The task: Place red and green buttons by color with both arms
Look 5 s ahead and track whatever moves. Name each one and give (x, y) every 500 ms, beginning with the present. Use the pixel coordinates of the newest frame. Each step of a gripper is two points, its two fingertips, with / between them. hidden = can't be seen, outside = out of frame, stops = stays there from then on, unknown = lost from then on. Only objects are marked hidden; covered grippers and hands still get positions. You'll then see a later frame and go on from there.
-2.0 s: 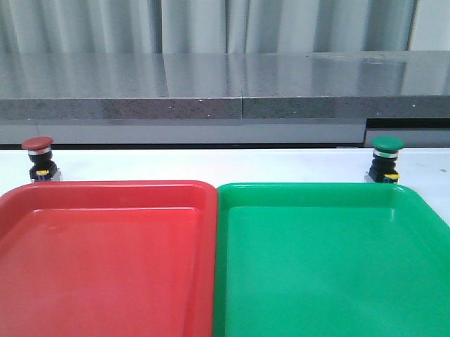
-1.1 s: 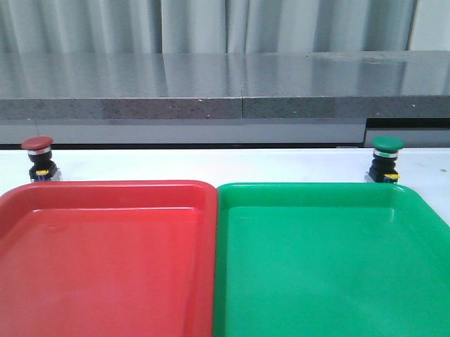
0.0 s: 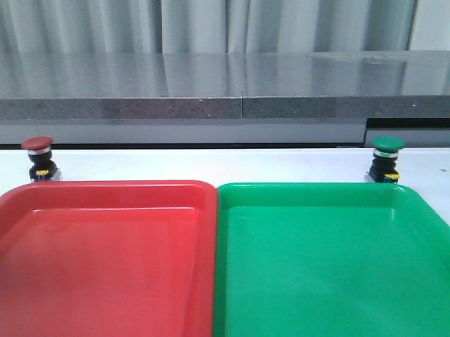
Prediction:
red push button: (41, 161) (41, 161) (41, 161) (39, 161) (41, 123) (56, 129) (75, 196) (77, 234) stops
robot's left gripper: outside (28, 123)/(70, 112) (55, 171)/(93, 162) (67, 172)/(88, 167) (69, 147)/(89, 142) (92, 126)/(116, 121) (119, 217)/(145, 215) (115, 236)/(143, 234) (113, 233)/(149, 231) (106, 163)/(141, 159) (61, 89)/(62, 89)

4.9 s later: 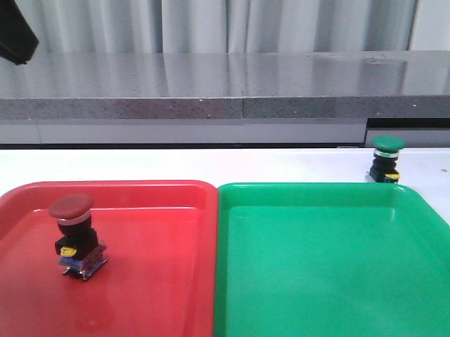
robot's left gripper: (81, 93)/(83, 92) outside outside outside outside stops
robot's right gripper: outside outside outside outside outside outside outside outside outside outside (405, 80)/outside

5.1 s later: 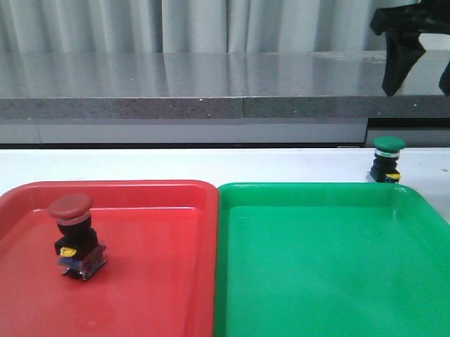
green push button: (385, 163) (385, 163) (387, 162) (376, 81) (314, 155) (310, 222) (308, 230) stops
robot's right gripper: (395, 92)/(441, 93) (374, 151)/(416, 151) (377, 152)/(405, 152) (366, 62)/(396, 67) (300, 135)/(333, 139) (292, 205)/(327, 204) (287, 205)/(334, 203) (332, 100)/(381, 101) outside outside outside

